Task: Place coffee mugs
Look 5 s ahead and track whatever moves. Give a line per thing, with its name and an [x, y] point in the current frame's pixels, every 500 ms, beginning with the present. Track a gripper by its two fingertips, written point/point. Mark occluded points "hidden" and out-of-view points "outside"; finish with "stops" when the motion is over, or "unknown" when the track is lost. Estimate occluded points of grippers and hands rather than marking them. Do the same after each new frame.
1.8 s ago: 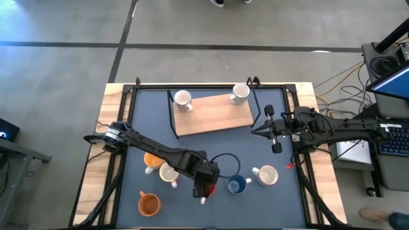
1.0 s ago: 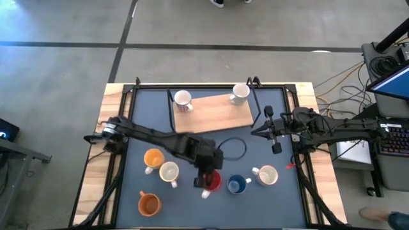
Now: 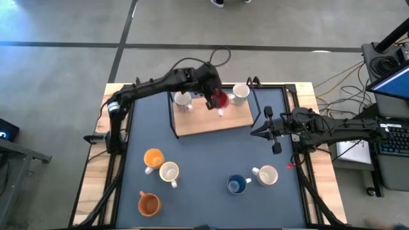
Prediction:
robot's left gripper: [216, 91]/[216, 91] [215, 90]/[215, 90] [216, 92]/[216, 92] [216, 91]/[216, 92] [216, 90]/[217, 92] [215, 88]/[216, 90] [216, 88]/[217, 90] [216, 91]/[217, 93] [224, 111]/[225, 113] [219, 121]/[220, 124] [207, 136]/[207, 139]

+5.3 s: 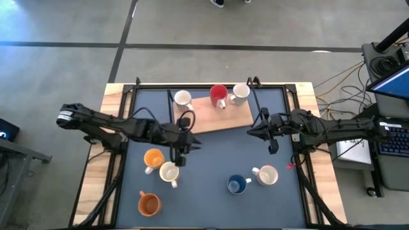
cream mug: [169, 173] [169, 173] [169, 173] [169, 173] [173, 174] [190, 162] [202, 137] [204, 123] [203, 119] [203, 116] [203, 113]
robot's left gripper: [201, 144]/[201, 147] [195, 151]/[195, 154] [178, 161]/[178, 164] [174, 162]/[174, 167] [174, 165]/[174, 166] [190, 154]/[190, 155] [202, 117]/[202, 118] [201, 113]/[201, 113] [200, 111]/[201, 112] [199, 108]/[200, 109] [200, 103]/[202, 106]
robot's right gripper: [247, 132]/[247, 132] [243, 135]/[243, 135] [243, 135]/[243, 135] [243, 135]/[243, 135] [243, 135]/[243, 135] [244, 137]/[244, 137] [244, 144]/[244, 144] stops

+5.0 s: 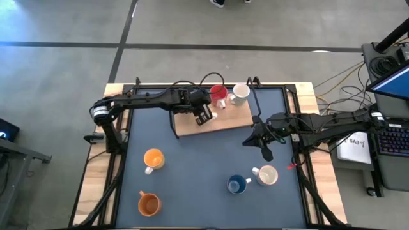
cream mug: [203, 113] [203, 113] [203, 113] [203, 108] [202, 103] [202, 100] hidden [202, 102] [203, 103] stops
robot's left gripper: [200, 103]/[202, 106] [204, 122]/[204, 124] [206, 127]/[206, 127] [205, 118]/[205, 118] [202, 110]/[202, 110] [200, 108]/[200, 108] [209, 106]/[209, 106] [203, 107]/[203, 107] [209, 101]/[209, 101] [203, 103]/[203, 103] [200, 103]/[200, 103]

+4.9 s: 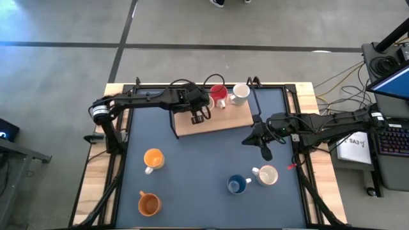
robot's left gripper: [200, 103]/[200, 103] [202, 102]/[202, 102] [213, 115]/[213, 115] [217, 102]/[217, 102] [203, 90]/[203, 90] [206, 93]/[206, 93] [200, 100]/[200, 100] [198, 107]/[198, 107] [200, 109]/[200, 109] [202, 115]/[202, 115] [204, 103]/[204, 103]

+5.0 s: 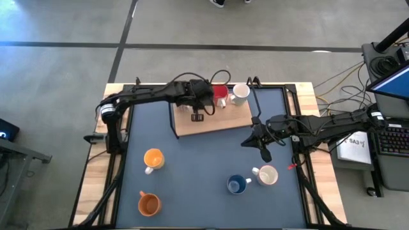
robot's left gripper: [204, 103]/[204, 103] [203, 101]/[203, 101] [212, 126]/[212, 126] [209, 164]/[209, 164] [197, 156]/[197, 156] [190, 152]/[190, 152] [188, 154]/[188, 154] [165, 158]/[165, 158] [159, 161]/[162, 164] [157, 163]/[159, 165] [159, 165]/[159, 165]
robot's right gripper: [242, 145]/[242, 145] [242, 145]/[242, 145] [241, 149]/[241, 149] [243, 158]/[243, 158] [243, 157]/[243, 157] [242, 155]/[242, 155] [242, 149]/[242, 149] stops

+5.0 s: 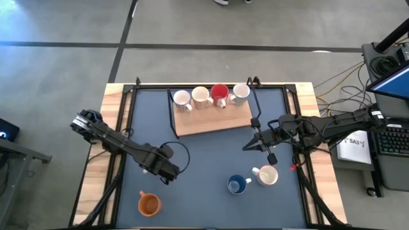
yellow mug with white handle: [152, 159] [202, 155] [202, 132] [196, 119] [190, 118] [190, 118] [190, 118] [190, 117] [190, 117] [189, 117] hidden
robot's left gripper: [159, 165]/[159, 165] [193, 165]/[193, 165] [205, 136]/[205, 136] [199, 127]/[199, 128] [195, 128]/[195, 128] [194, 130]/[194, 130] [194, 127]/[194, 129] [202, 124]/[202, 126] [212, 121]/[212, 121] [206, 123]/[206, 123] [199, 123]/[199, 123]

